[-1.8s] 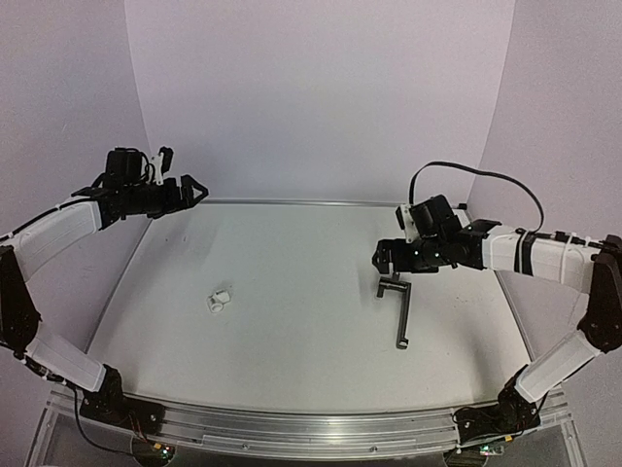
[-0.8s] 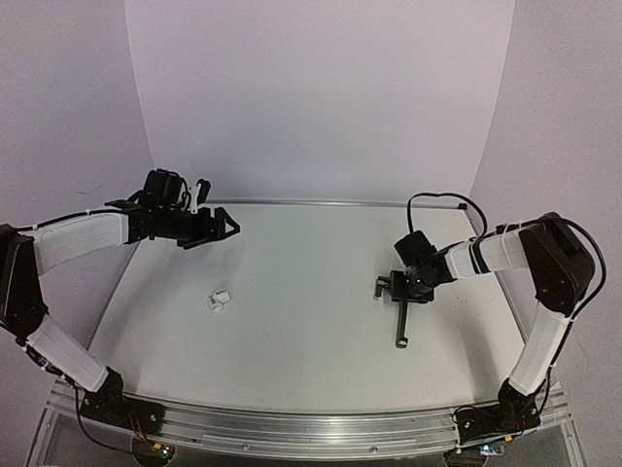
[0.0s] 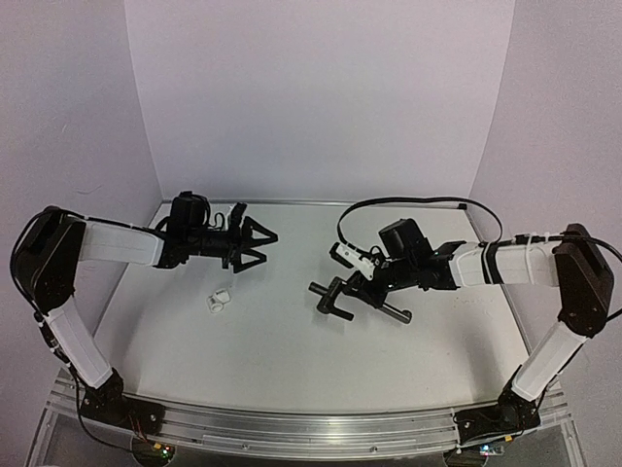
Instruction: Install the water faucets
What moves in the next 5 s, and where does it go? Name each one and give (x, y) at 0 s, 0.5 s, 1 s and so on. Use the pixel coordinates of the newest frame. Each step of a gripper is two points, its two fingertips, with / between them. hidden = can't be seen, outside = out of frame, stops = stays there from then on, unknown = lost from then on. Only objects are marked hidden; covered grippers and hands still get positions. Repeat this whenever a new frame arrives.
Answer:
dark metal faucet: (354, 300) (344, 295) (342, 292) (332, 284) (318, 252) (321, 219) (326, 218) (325, 209) (322, 204) (325, 210) (328, 215)
left gripper: (278, 237)/(266, 259) (308, 264)/(299, 283) (317, 279)/(311, 292) (308, 280)/(305, 286) (296, 253)/(293, 259) (294, 228)/(292, 233) (301, 228)/(299, 234) (298, 220)/(297, 226) (294, 214)/(293, 221) (295, 219)/(294, 226) (297, 225)/(296, 232)
right gripper: (347, 284)/(348, 293) (333, 280)/(333, 289) (330, 277)/(330, 286) (329, 275)/(331, 283) (326, 254)/(330, 259) (322, 225)/(323, 232) (315, 216)/(317, 229) (315, 211)/(319, 230) (342, 202)/(348, 225) (373, 188)/(377, 212) (351, 196)/(353, 220)

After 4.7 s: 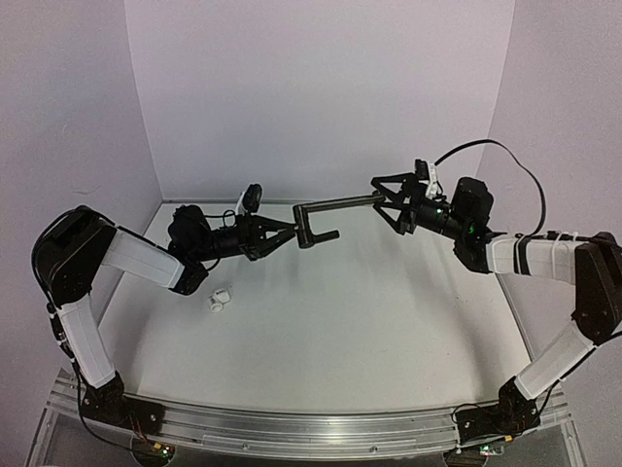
dark metal faucet: (328, 216) (328, 213) (324, 207) (327, 206) (330, 206) (334, 209) (363, 231) (357, 225) (358, 220) (355, 224) (343, 229)
white elbow pipe fitting: (219, 301) (219, 301) (219, 301) (219, 301) (219, 301) (219, 301) (219, 301) (219, 301) (218, 300) (224, 296) (254, 281)
left gripper: (297, 226)/(296, 233) (297, 224)/(296, 231) (296, 219)/(295, 227) (298, 218)/(298, 226) (302, 219)/(301, 227) (300, 218)/(298, 227) (253, 213)/(240, 233) (226, 289)/(205, 301) (223, 300)/(202, 308) (228, 301)/(215, 306) (257, 286)/(248, 296)
right gripper: (371, 181)/(373, 205) (333, 208)/(335, 234) (308, 223)/(311, 244) (305, 224)/(309, 240) (309, 219)/(311, 233) (312, 223)/(314, 234) (344, 244)/(346, 253) (338, 246)/(340, 253) (340, 244)/(342, 252) (339, 249)/(340, 257) (336, 257)/(336, 268)

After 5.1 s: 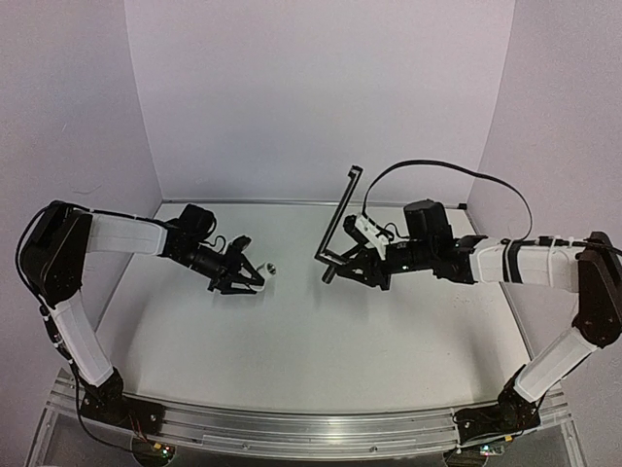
dark metal faucet: (339, 231) (312, 195) (295, 210) (296, 206) (296, 201) (294, 207) (295, 199) (292, 201) (290, 200) (287, 193) (289, 193)
white elbow pipe fitting: (262, 277) (284, 277) (285, 273) (285, 269) (286, 262) (284, 268) (281, 259) (274, 259) (264, 254) (254, 244) (250, 243)
left gripper: (264, 282)/(257, 293) (284, 283)/(279, 295) (286, 278)/(283, 291) (286, 274)/(284, 288) (287, 267)/(286, 283) (287, 272)/(284, 287) (284, 262)/(280, 277) (279, 263)/(273, 278) (272, 259)/(265, 271) (264, 250)/(258, 262) (261, 250)/(253, 261)
right gripper: (335, 260)/(335, 270) (311, 228)/(312, 242) (299, 241)/(301, 256) (300, 235)/(301, 250) (300, 229)/(301, 244) (297, 236)/(298, 248) (291, 230)/(293, 239) (285, 232)/(287, 241) (277, 230)/(279, 239) (271, 225)/(274, 233) (269, 223)/(272, 232)

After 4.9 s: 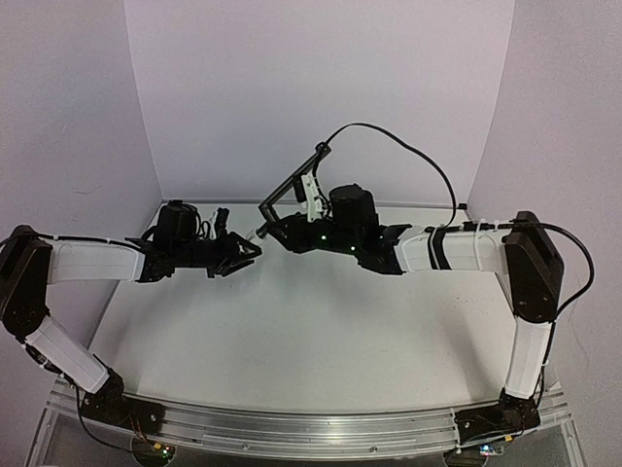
dark metal faucet: (289, 193) (290, 194) (291, 197) (289, 209) (290, 218) (334, 220) (329, 226) (328, 244) (326, 245) (316, 249) (311, 243)
white elbow pipe fitting: (251, 244) (247, 239) (243, 235) (240, 232) (239, 227) (257, 235) (272, 267) (272, 295) stops
left gripper: (261, 251)/(255, 262) (258, 247)/(249, 257) (253, 243)/(243, 254) (248, 241)/(238, 248) (246, 235)/(234, 240) (264, 245)/(253, 251) (278, 274)/(269, 282) (276, 296)/(260, 305) (286, 279)/(263, 290) (311, 247)/(296, 263) (311, 247)/(301, 258)
right gripper: (269, 224)/(272, 233) (266, 219)/(269, 228) (265, 215)/(268, 224) (265, 214)/(269, 224) (267, 214)/(271, 224) (315, 226)/(318, 235) (317, 249)/(317, 258) (321, 268)/(320, 278) (320, 269)/(319, 279) (312, 269)/(310, 280) (307, 261)/(305, 271)

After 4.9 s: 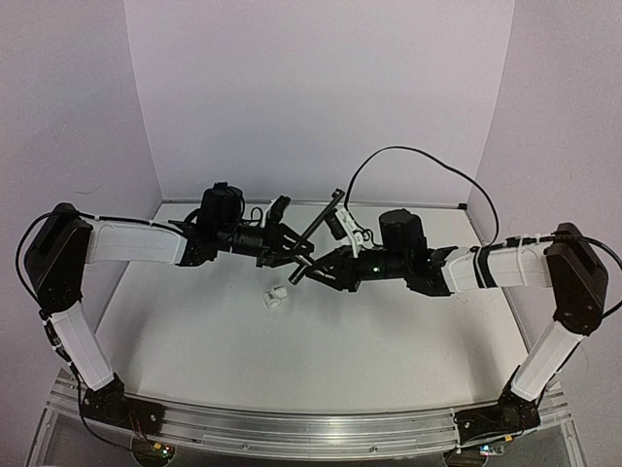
dark metal faucet: (312, 242) (307, 245) (305, 235) (302, 235) (302, 234) stops
left gripper: (313, 246)/(302, 257) (307, 251)/(298, 260) (305, 242)/(297, 250) (301, 241)/(295, 249) (301, 240)/(295, 248) (302, 239)/(295, 247) (301, 238)/(293, 247) stops
right gripper: (308, 265)/(306, 274) (305, 252)/(301, 263) (306, 245)/(306, 253) (305, 245)/(307, 255) (307, 243)/(312, 265) (308, 236)/(315, 257) (300, 239)/(306, 252) (294, 239)/(299, 249) (291, 239)/(295, 248) (290, 242)/(294, 251) (294, 251)/(299, 260)

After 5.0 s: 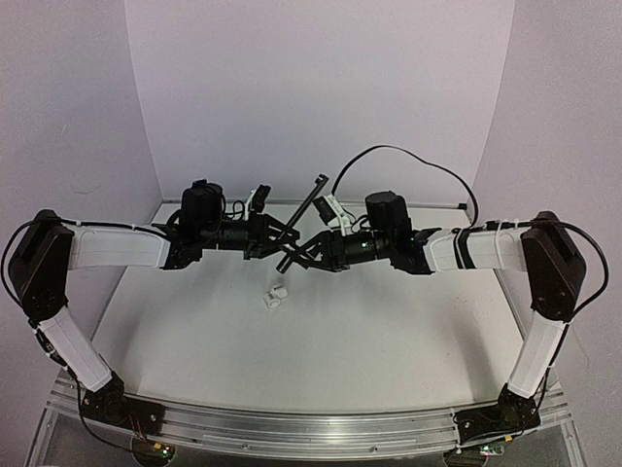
dark metal faucet: (300, 230) (299, 222) (306, 230) (338, 230) (368, 220) (370, 223) (369, 223) (368, 223) (357, 228) (335, 200) (313, 188)
white elbow pipe fitting: (275, 297) (275, 297) (275, 297) (275, 297) (275, 297) (275, 297) (275, 297) (274, 296) (280, 292) (287, 267) (289, 258)
left gripper: (299, 234)/(292, 243) (298, 227)/(290, 236) (292, 219)/(283, 233) (283, 244)/(266, 259) (287, 285)/(263, 291) (284, 292)/(259, 295) (286, 297)/(259, 299) (285, 300)/(262, 302) (288, 296)/(272, 298) (289, 271)/(283, 276) (289, 261)/(283, 271)
right gripper: (294, 252)/(299, 261) (292, 242)/(296, 251) (297, 249)/(301, 258) (327, 250)/(330, 259) (353, 241)/(356, 250) (356, 244)/(358, 253) (354, 244)/(357, 253) (354, 244)/(357, 253) (349, 254)/(351, 262) (330, 229)/(331, 245) (312, 217)/(315, 236)

